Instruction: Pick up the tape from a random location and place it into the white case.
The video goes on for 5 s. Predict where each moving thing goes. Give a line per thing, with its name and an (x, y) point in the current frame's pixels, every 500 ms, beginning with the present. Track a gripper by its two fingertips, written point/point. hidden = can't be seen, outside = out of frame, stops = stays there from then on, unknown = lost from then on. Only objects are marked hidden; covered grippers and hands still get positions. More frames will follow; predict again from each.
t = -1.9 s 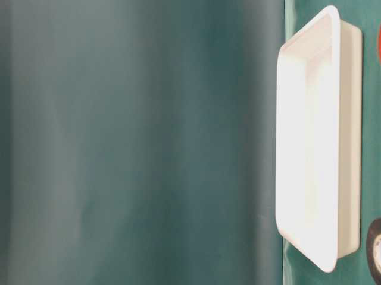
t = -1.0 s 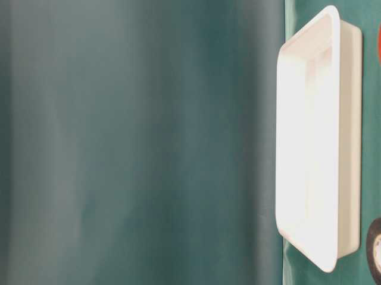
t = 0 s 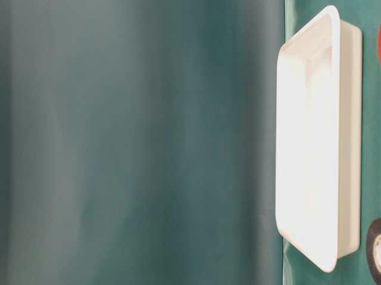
robot's left gripper: outside outside outside (84, 193)/(37, 265) (91, 152)/(53, 206) (153, 153)/(145, 208) (208, 164)/(223, 225) (212, 171)/(229, 235) (233, 172)/(262, 242) (338, 171)/outside outside

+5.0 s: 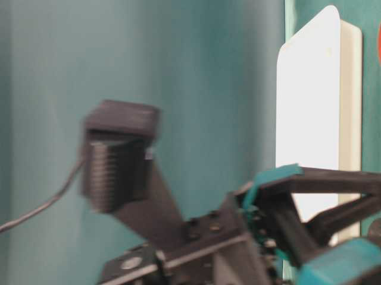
blue tape roll: hidden hidden hidden hidden hidden (376, 197) (303, 196) (157, 197) (130, 201) (130, 200) (136, 189)
robot's left gripper: outside outside outside outside outside outside (317, 213)/(332, 232) (141, 209)/(138, 229) (124, 217)/(118, 238) (121, 217)/(115, 238) (131, 199)/(127, 212)

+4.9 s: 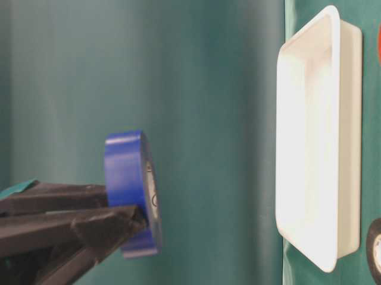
blue tape roll: (133, 194) (145, 167) (156, 180) (169, 177) (183, 164) (213, 157) (262, 159) (310, 160) (318, 158) stops
robot's left gripper: (126, 206)/(120, 223) (139, 163)/(137, 165) (155, 176)/(154, 174) (154, 160)/(154, 157) (163, 139)/(163, 135) (241, 157)/(244, 153) (304, 158)/(310, 155) (309, 152)/(314, 148) (298, 153)/(321, 136) (299, 155)/(323, 138) (214, 151)/(224, 135)

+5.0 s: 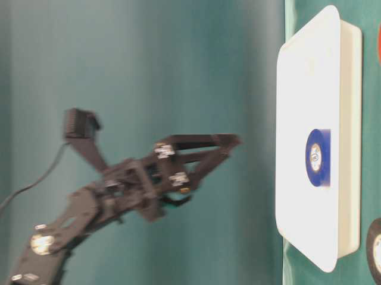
robot's left gripper: (219, 151)/(229, 134) (174, 155)/(176, 140) (182, 152)/(185, 142) (189, 138)/(194, 138) (148, 187)/(142, 200) (105, 279)/outside outside outside stops

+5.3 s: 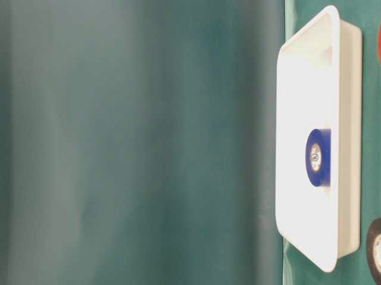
robot's right gripper: outside outside/(195, 112) (178, 140)/(176, 207) (337, 159)/(278, 193) outside/(309, 185) outside/(313, 179) outside/(371, 182) outside outside outside outside

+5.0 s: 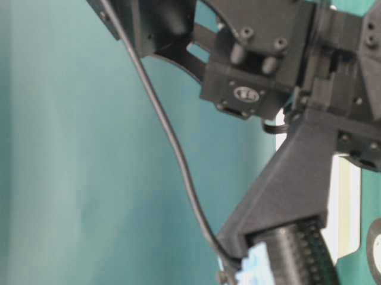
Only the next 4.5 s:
teal tape roll: hidden hidden hidden hidden hidden (344, 77) (304, 65) (292, 80) (243, 139) (211, 160)
robot's right gripper: outside outside outside outside outside (323, 94)/(295, 114) (292, 88)/(270, 110) (280, 106)/(258, 123) (233, 161)/(223, 159) (199, 172)/(194, 165)

